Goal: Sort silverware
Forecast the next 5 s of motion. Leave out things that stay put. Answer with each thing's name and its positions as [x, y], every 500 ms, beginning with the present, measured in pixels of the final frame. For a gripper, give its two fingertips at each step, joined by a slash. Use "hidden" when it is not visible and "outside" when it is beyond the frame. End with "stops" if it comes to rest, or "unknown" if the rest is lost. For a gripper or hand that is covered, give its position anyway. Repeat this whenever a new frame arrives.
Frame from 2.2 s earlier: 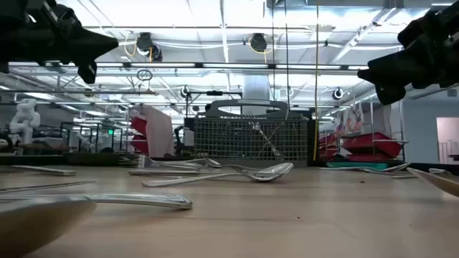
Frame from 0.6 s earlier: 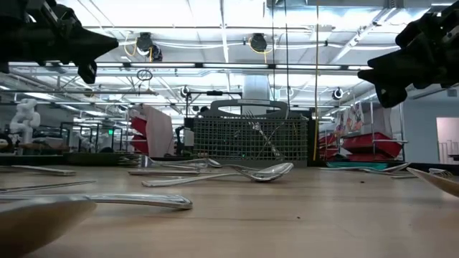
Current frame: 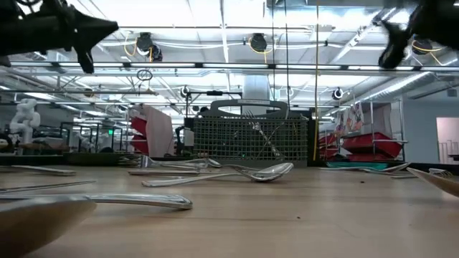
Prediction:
robot's left gripper: [119, 26]/[118, 23] outside outside [151, 8]/outside [156, 19]/[151, 7] [158, 23]/[154, 11] [159, 26]/[155, 14] [159, 28]/[156, 16] [160, 30]/[157, 19] stops
robot's right gripper: outside/[368, 0] outside [360, 75]/[357, 75] [361, 137]/[366, 137] [367, 150]/[377, 149] [370, 166]/[379, 163] [373, 177]/[380, 173] [384, 177]/[384, 176] [369, 152]/[369, 152] [377, 144]/[379, 143] [389, 166]/[403, 160]

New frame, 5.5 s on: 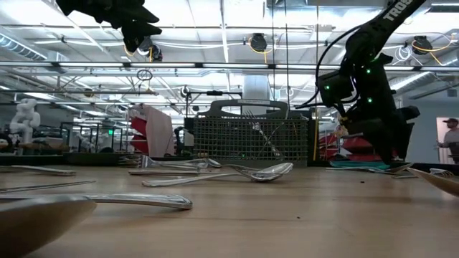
silver spoon: [370, 168] [368, 168] [364, 168] [361, 168] [360, 168] [360, 168] [359, 168] [356, 167] [356, 167] [357, 167] [368, 154]
silver fork: [373, 171] [373, 171] [371, 171] [365, 170] [359, 170] [359, 170] [359, 170] [358, 170] [355, 170] [351, 170] [341, 170]
robot's right gripper: [391, 165]/[404, 159] [407, 181]/[421, 176] [399, 178]/[410, 176] [402, 177]/[403, 177] [403, 146]/[403, 146] [352, 126]/[357, 125] [364, 156]/[385, 153] [362, 168]/[387, 170] [357, 167]/[379, 170] [367, 178]/[378, 179] [380, 173]/[380, 173]

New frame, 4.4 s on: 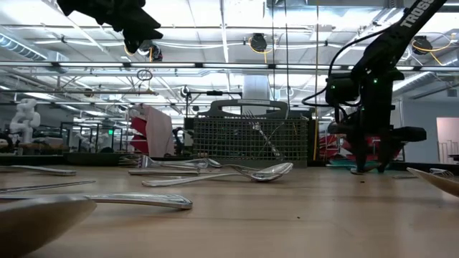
silver spoon: [355, 167] [366, 160] [362, 120] [307, 66] [281, 90] [257, 91] [250, 104] [249, 124] [249, 131] stops
silver fork: [354, 170] [341, 170] stops
robot's left gripper: [161, 36]/[159, 27] [161, 37]/[159, 27] [161, 36]/[159, 27] [164, 37]/[163, 28] [164, 37]/[163, 28] [164, 37]/[164, 28] [164, 37]/[164, 29] [164, 37]/[164, 29] [165, 36]/[164, 27] outside [155, 3]/outside
robot's right gripper: [364, 177]/[380, 178] [377, 175]/[378, 175] [385, 111]/[385, 111] [330, 71]/[330, 71] [305, 76]/[305, 76] [272, 69]/[272, 69] [259, 90]/[259, 90] [258, 102]/[254, 99] [263, 69]/[260, 59] [324, 35]/[330, 37] [335, 107]/[341, 110]

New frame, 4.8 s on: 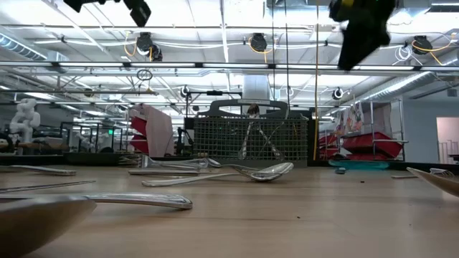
robot's left gripper: outside outside outside outside outside outside [182, 74]/[176, 66] [199, 98]/[188, 95] [225, 125]/[216, 124] [209, 148]/[198, 144] [225, 139]/[213, 132]
robot's right gripper: [337, 73]/[343, 75] [346, 107]/[349, 115] [315, 138]/[322, 147] [285, 147]/[296, 157] [282, 149]/[295, 160] [282, 148]/[297, 162] [285, 150]/[299, 163] [306, 135]/[317, 145] [321, 103]/[330, 114] [338, 103]/[343, 113] [338, 102]/[343, 113]

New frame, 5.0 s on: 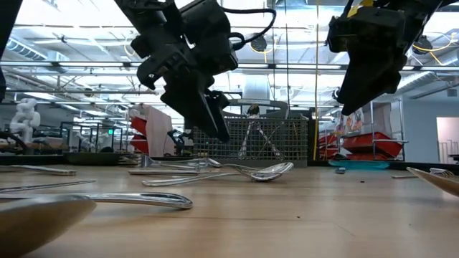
silver table knife: [189, 173] [189, 173] [189, 173] [190, 172] [199, 164] [223, 121] [228, 77] [217, 67] [213, 82] [216, 108] [209, 123]
silver spoon: [219, 176] [219, 176] [220, 176] [225, 177] [232, 177] [237, 178] stops
robot's left gripper: [225, 139]/[213, 132] [232, 143]/[219, 137] [229, 177]/[214, 175] [223, 191]/[219, 192] [225, 162]/[225, 162] [245, 101]/[245, 101] [239, 51]/[239, 51] [216, 49]/[216, 49] [212, 65]/[212, 65] [218, 92]/[218, 92] [211, 103]/[212, 103]
robot's right gripper: [338, 102]/[343, 113] [339, 102]/[343, 113] [343, 105]/[347, 115] [342, 105]/[347, 115] [340, 104]/[346, 115] [327, 63]/[336, 77] [331, 62]/[340, 74] [331, 62]/[340, 74] [335, 66]/[344, 77] stops

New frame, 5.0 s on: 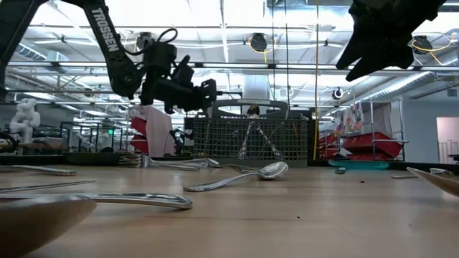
silver spoon: [237, 178] [237, 178] [237, 178] [237, 178] [237, 178] [237, 178] [236, 179] [245, 167] [268, 126] [271, 92] [251, 95]
robot's left gripper: [211, 103]/[212, 103] [218, 83]/[222, 81] outside outside outside outside outside outside outside outside outside
robot's right gripper: [337, 68]/[346, 79] [336, 64]/[343, 77] [299, 120]/[312, 130] [277, 150]/[295, 162] [275, 154]/[292, 166] [273, 156]/[290, 167] [279, 177]/[281, 178] [268, 152]/[268, 152] [268, 83]/[268, 83] [272, 55]/[272, 55] [259, 55]/[259, 55]

